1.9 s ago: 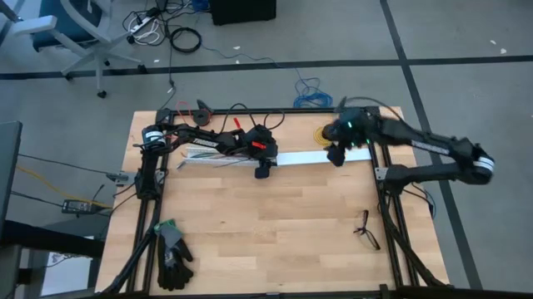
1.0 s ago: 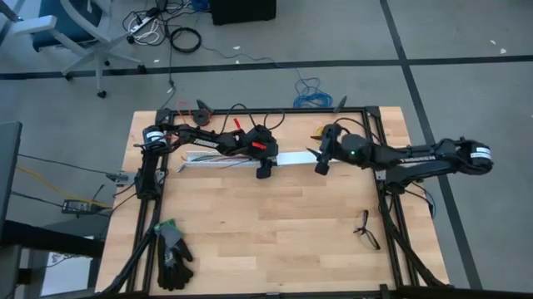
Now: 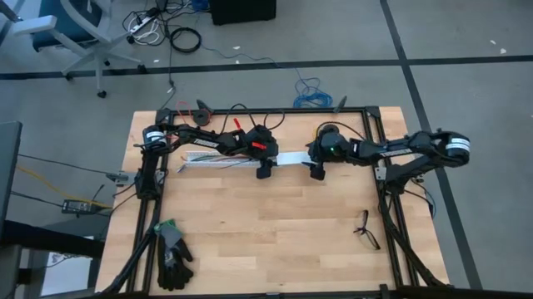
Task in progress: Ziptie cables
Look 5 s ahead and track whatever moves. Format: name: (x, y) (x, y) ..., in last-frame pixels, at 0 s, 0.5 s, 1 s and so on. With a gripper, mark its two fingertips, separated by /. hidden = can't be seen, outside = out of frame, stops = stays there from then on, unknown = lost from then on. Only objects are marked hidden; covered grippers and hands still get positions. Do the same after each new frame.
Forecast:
robot's right gripper: (302, 162)/(305, 146) (299, 162)/(300, 148) (300, 164)/(303, 150) (300, 165)/(305, 152) (302, 166)/(307, 154) (303, 166)/(308, 153) (299, 163)/(304, 150) (298, 163)/(301, 149) (295, 163)/(298, 149) (292, 158)/(293, 152) (289, 159)/(289, 159)

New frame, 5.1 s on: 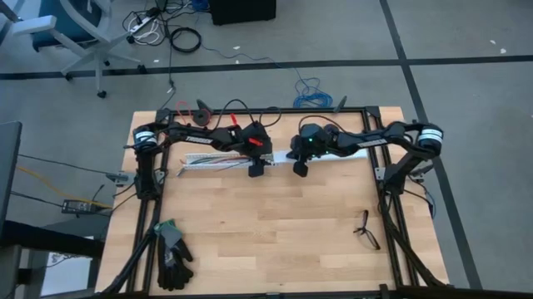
white slotted cable duct: (236, 159) (237, 160) (237, 161) (237, 162) (236, 163) (236, 164) (236, 164) (236, 164) (236, 164) (236, 167) (236, 172)
white duct cover: (319, 155) (316, 155) (315, 152) (313, 149) (313, 148) (313, 146) (313, 146) (315, 148) (316, 149) (315, 146) (313, 143)
bundle of colored wires: (228, 161) (228, 162) (228, 163) (228, 164) (228, 165) (228, 166) (228, 167) (228, 167) (227, 166) (228, 169) (229, 174)

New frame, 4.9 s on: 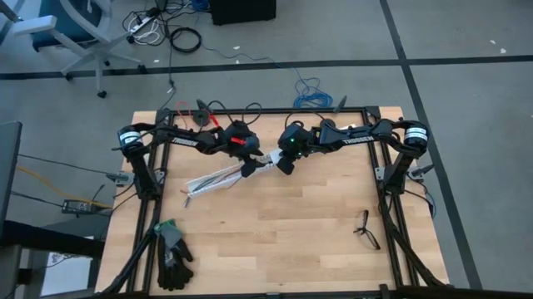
robot's left gripper: (264, 156)/(265, 166) (264, 151)/(265, 160) (255, 152)/(257, 161) (257, 160)/(260, 170) (258, 154)/(263, 170) (260, 156)/(265, 170) (260, 158)/(264, 168) (261, 158)/(264, 168) (260, 157)/(263, 169) (259, 155)/(262, 169) (246, 155)/(250, 169)
robot's right gripper: (282, 156)/(282, 156) (282, 157)/(282, 156) (282, 157)/(282, 157) (282, 156)/(282, 156) (282, 156)/(282, 156) (282, 156)/(282, 156) (281, 157)/(281, 157) (269, 163)/(269, 163) stops

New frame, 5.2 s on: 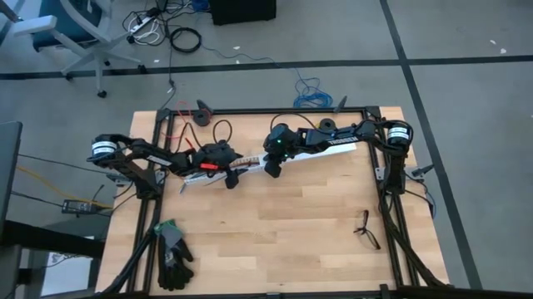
white duct cover: (308, 153) (306, 149) (306, 149) (306, 149) (300, 148) (303, 148) (301, 151) (296, 149) stops
robot's left gripper: (244, 156)/(248, 169) (245, 161)/(248, 174) (250, 159)/(254, 172) (250, 160)/(253, 170) (251, 159)/(254, 169) (251, 157)/(254, 168) (252, 160)/(254, 170) (252, 155)/(255, 166) (249, 154)/(254, 168) (236, 164)/(242, 177) (234, 165)/(239, 176)
robot's right gripper: (266, 162)/(266, 162) (266, 162)/(266, 162) (266, 162)/(266, 162) (266, 162)/(266, 162) (254, 168)/(254, 168) (251, 154)/(251, 154) (257, 164)/(257, 164) (252, 153)/(252, 153) (254, 152)/(254, 152) (256, 152)/(256, 152) (259, 155)/(259, 155)

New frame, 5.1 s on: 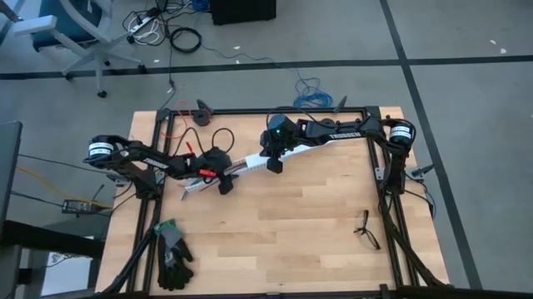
white slotted cable duct: (234, 170) (236, 168) (239, 167) (242, 166) stops
bundle of colored wires: (227, 172) (230, 169) (233, 168) (235, 168) stops
robot's left gripper: (235, 165)/(239, 175) (238, 162)/(242, 173) (243, 159)/(247, 170) (245, 157)/(250, 170) (247, 157)/(250, 168) (247, 157)/(250, 167) (247, 157)/(251, 168) (246, 157)/(250, 170) (238, 157)/(242, 170) (236, 159)/(241, 172) (237, 162)/(241, 171)
robot's right gripper: (259, 156)/(259, 156) (261, 159)/(261, 159) (249, 156)/(249, 156) (253, 156)/(253, 156) (260, 158)/(260, 158) (260, 161)/(260, 161) (247, 160)/(247, 160) (249, 160)/(249, 160) (251, 160)/(251, 160) (252, 161)/(252, 161) (258, 157)/(258, 157)

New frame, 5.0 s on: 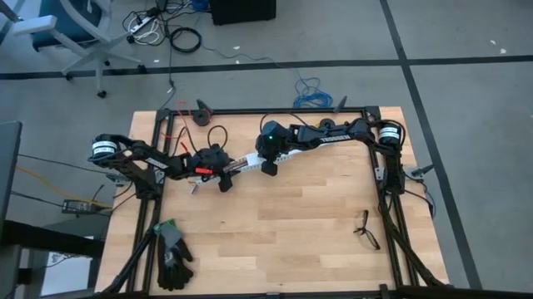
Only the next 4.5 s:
white duct cover: (292, 146) (291, 147) (291, 148) (284, 149) (282, 149) (282, 149) (282, 149) (281, 149) (279, 146) (278, 146)
robot's left gripper: (237, 162)/(241, 171) (238, 161)/(241, 171) (238, 160)/(242, 170) (240, 159)/(243, 169) (239, 158)/(244, 170) (237, 160)/(241, 173) (223, 166)/(228, 178) stops
robot's right gripper: (258, 157)/(258, 157) (248, 165)/(248, 165) (266, 150)/(266, 150) (245, 155)/(245, 155) (252, 147)/(252, 147) (255, 148)/(255, 148) (262, 153)/(262, 153) stops

